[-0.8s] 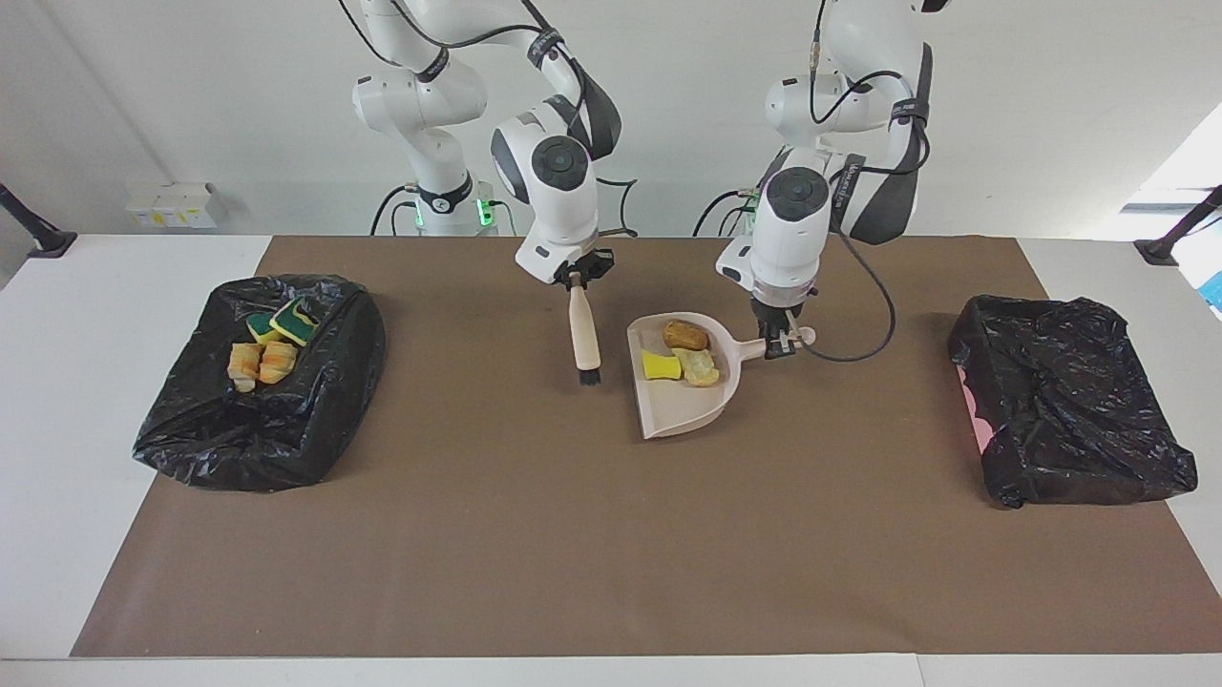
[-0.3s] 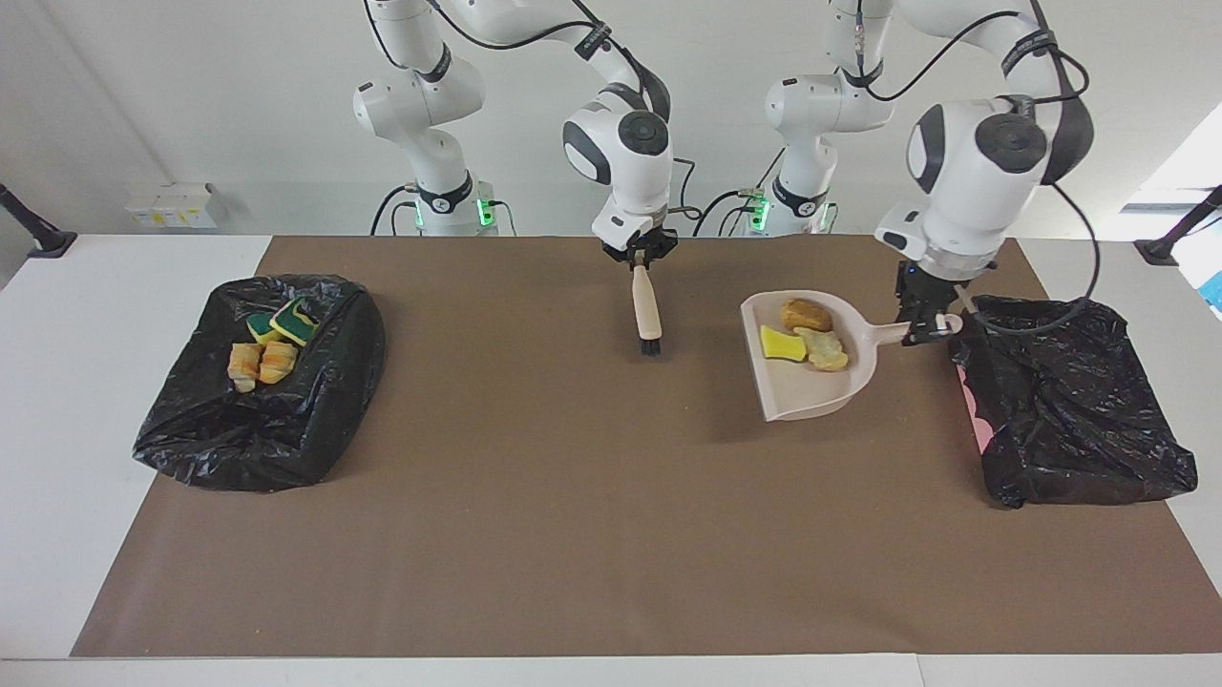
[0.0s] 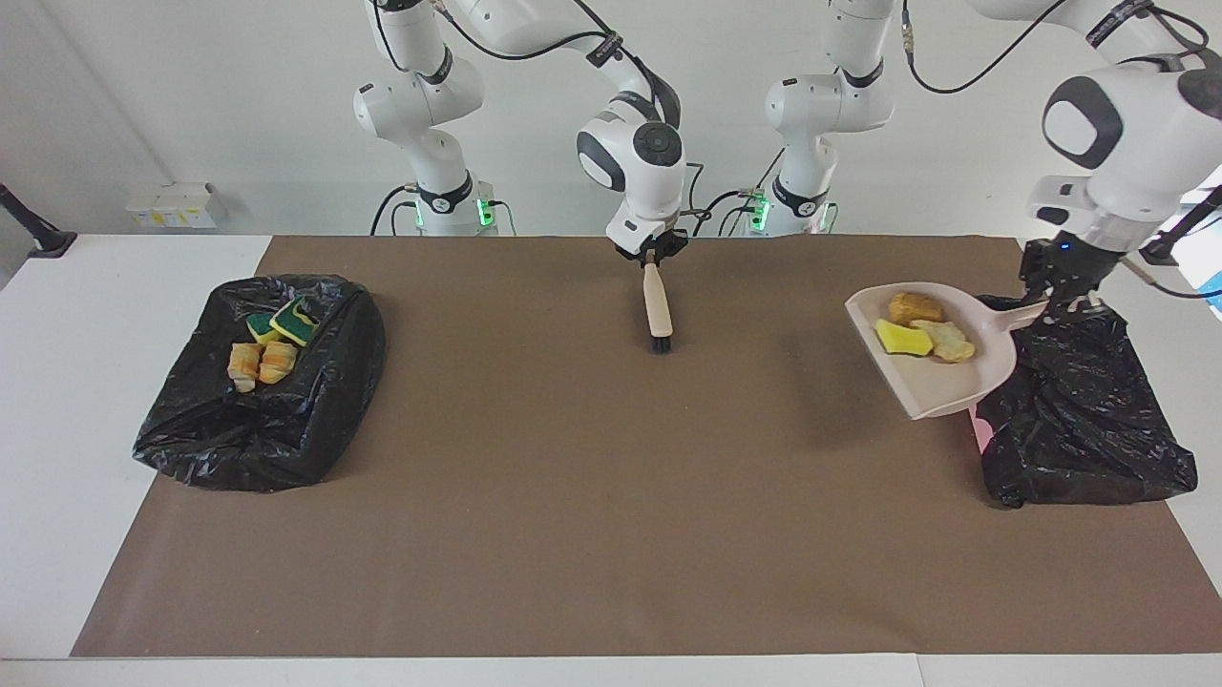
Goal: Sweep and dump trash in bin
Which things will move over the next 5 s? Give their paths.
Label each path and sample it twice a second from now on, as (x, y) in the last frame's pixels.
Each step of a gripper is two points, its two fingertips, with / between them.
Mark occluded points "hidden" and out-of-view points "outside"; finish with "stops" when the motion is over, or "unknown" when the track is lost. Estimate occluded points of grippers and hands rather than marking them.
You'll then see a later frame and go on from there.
beige dustpan: (934, 345) (1065, 338) (1131, 345) (1183, 343) (1158, 338) (1037, 366) (990, 382) (863, 429) (691, 481) (670, 481) (668, 481)
brown oval bread roll: (916, 307) (1036, 302) (1086, 307) (1098, 333) (1065, 357) hidden hidden (1065, 357) stops
golden croissant: (943, 340) (1075, 331) (1135, 336) (1086, 375) (1085, 391) hidden hidden (1085, 391) stops
yellow sponge: (901, 338) (1030, 332) (1084, 341) (1112, 391) stops
robot's left gripper: (1028, 311)/(1040, 327) (1178, 291)/(1196, 305) outside outside outside (1088, 309)/(1107, 323) (927, 339)/(947, 349) (761, 368)/(780, 371) (681, 394)/(700, 395) (661, 397)/(686, 399) (671, 382)/(727, 386)
robot's right gripper: (644, 266)/(656, 265) (642, 267)/(661, 265) (624, 257)/(672, 256) (577, 245)/(631, 240) (493, 259)/(552, 250) (441, 267)/(503, 258) (310, 269)/(379, 265) (262, 229)/(332, 229) stops

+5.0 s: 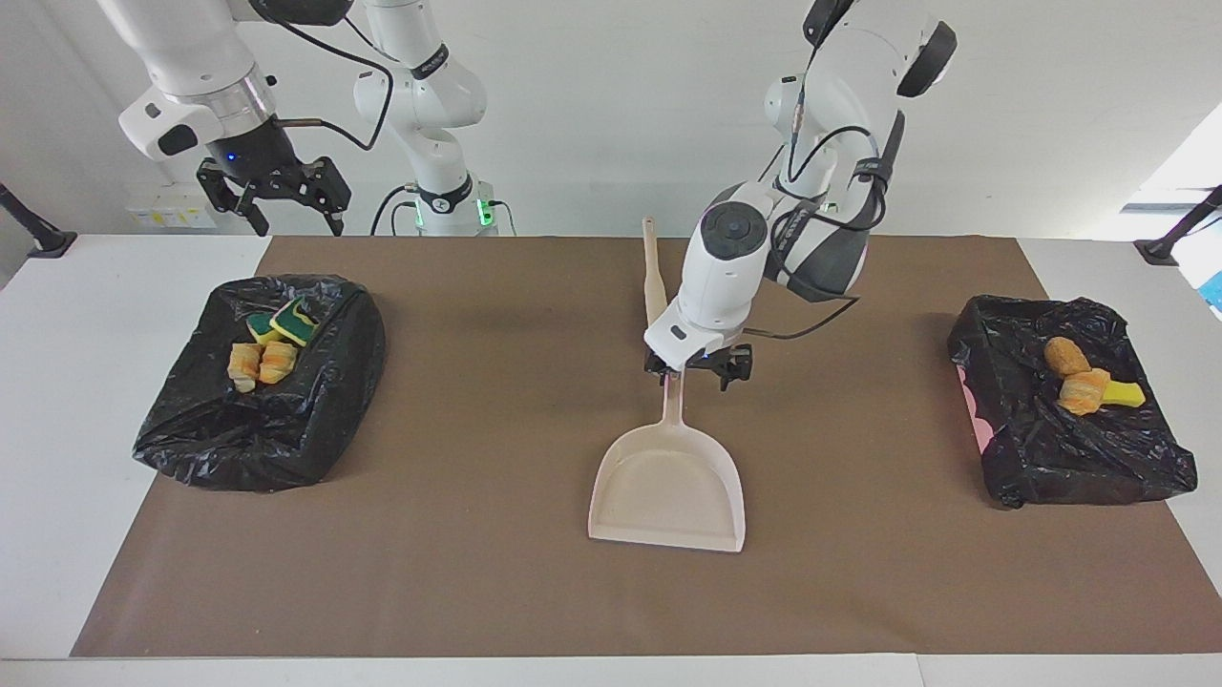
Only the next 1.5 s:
robot's left gripper: (665, 383)/(720, 387) (774, 350)/(838, 353) (911, 279)/(982, 286) (956, 228)/(1029, 234)

